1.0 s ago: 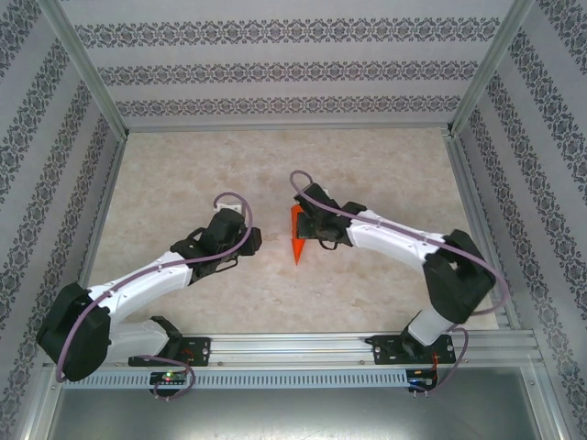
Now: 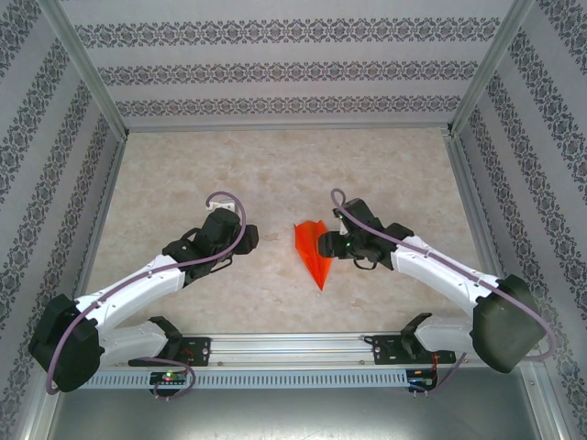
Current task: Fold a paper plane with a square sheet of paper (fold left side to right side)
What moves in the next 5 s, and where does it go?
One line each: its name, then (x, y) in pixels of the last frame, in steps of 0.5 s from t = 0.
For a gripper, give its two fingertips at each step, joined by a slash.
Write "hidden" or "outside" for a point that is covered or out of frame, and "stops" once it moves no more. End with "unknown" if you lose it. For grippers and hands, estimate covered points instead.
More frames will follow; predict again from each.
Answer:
orange paper plane: (315, 249) (315, 249) (315, 249) (315, 246) (316, 203) (317, 199) stops
robot's left gripper: (234, 232)/(253, 232) (231, 232)/(256, 231) (231, 232)/(256, 231) (231, 232)/(256, 231) (230, 233)/(257, 233) (230, 234)/(257, 235) (228, 235)/(256, 236) (215, 224)/(244, 221) (172, 202)/(204, 193) (166, 208)/(197, 205) (168, 212)/(200, 211)
robot's right gripper: (323, 246)/(340, 246) (309, 270)/(329, 266) (309, 268)/(325, 265) (314, 266)/(321, 264) (318, 219)/(318, 219) (319, 204)/(320, 204) (315, 208)/(324, 208) (320, 200)/(341, 198) (373, 195)/(408, 198) (395, 214)/(427, 221) (386, 202)/(417, 206)

